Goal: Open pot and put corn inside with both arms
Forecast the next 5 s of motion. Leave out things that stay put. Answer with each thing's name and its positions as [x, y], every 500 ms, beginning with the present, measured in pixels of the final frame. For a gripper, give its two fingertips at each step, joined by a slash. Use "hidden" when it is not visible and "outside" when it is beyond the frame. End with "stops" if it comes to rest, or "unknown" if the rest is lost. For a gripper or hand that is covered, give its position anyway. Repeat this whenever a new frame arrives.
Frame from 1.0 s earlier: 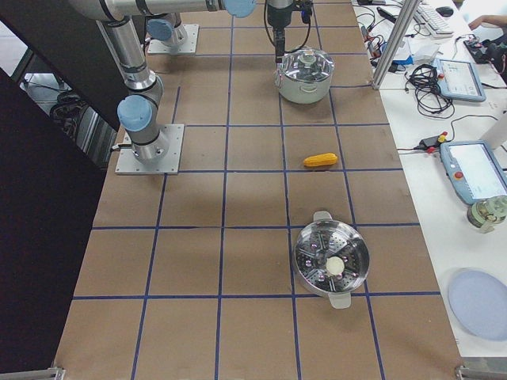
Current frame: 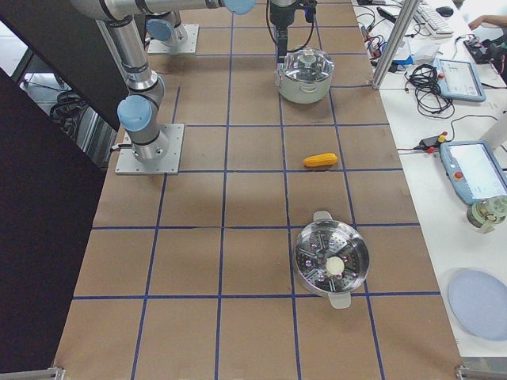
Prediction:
yellow corn cob: [320, 160] [320, 160] [320, 160] [320, 160] [320, 160] [319, 144] [317, 121] [313, 100] [308, 79] [305, 70] [306, 77]
right gripper: [281, 63]/[281, 59] [298, 91]/[298, 86] [321, 130]/[321, 123] [322, 145]/[322, 138] [324, 160]/[323, 152] [323, 148]/[322, 141] [321, 127]/[321, 119] [317, 105]/[317, 98] [311, 84]/[311, 78] [308, 74]/[308, 68] [309, 80]/[309, 74]
left gripper: outside outside [307, 33]/[307, 28] [308, 45]/[308, 40] [309, 56]/[309, 51] [311, 51]/[311, 46] [312, 38]/[312, 34] [309, 34]/[309, 30] [305, 32]/[305, 28] stops

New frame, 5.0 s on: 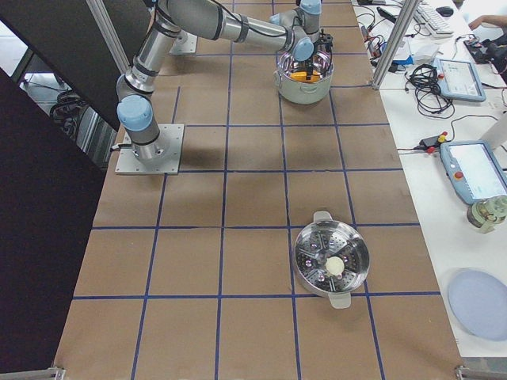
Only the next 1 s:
right gripper: [309, 80]/[309, 74] [299, 70]/[299, 64] [288, 59]/[288, 54]

